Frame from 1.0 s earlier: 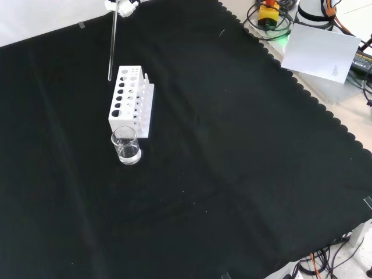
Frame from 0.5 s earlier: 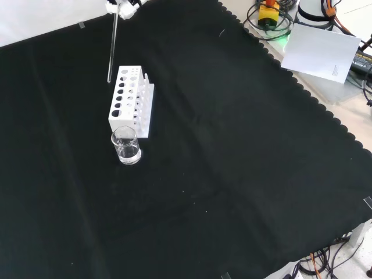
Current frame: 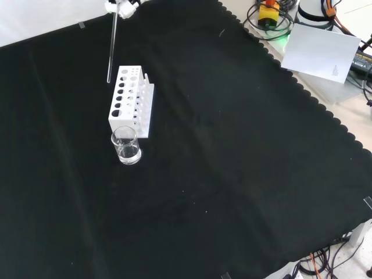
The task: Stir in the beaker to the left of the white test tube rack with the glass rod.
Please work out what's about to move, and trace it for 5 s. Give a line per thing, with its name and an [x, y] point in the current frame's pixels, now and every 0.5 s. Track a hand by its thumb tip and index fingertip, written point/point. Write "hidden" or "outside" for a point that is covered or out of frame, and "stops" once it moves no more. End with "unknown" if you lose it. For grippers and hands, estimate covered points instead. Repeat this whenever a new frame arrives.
glass rod: [113, 38] [113, 50] [129, 76] [130, 78] [125, 88] [120, 95] [119, 98] [123, 108] [127, 110] [129, 117] [129, 118]
white robot hand: [122, 11]/[112, 8] [123, 17]/[113, 14] [138, 44]/[128, 42] [139, 46]/[129, 45] [132, 58]/[122, 58] [126, 62]/[116, 63] [124, 66]/[114, 67] [127, 78]/[117, 81] [131, 83]/[122, 86] [133, 92]/[124, 95] [132, 94]/[123, 96]

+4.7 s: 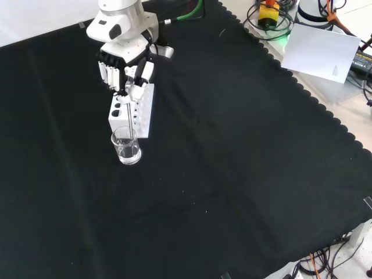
glass rod: [130, 120] [128, 117] [127, 113] [126, 112] [124, 118] [114, 112] [125, 111] [124, 117] [117, 118] [119, 112] [127, 112]
white robot hand: [133, 96]/[124, 99] [132, 92]/[122, 95] [130, 88]/[121, 91] [129, 87]/[120, 90] [127, 93]/[118, 96] [115, 86]/[105, 89] [129, 86]/[119, 89] [127, 92]/[118, 95] [119, 92]/[109, 95] [120, 86]/[111, 89] [130, 85]/[121, 89]

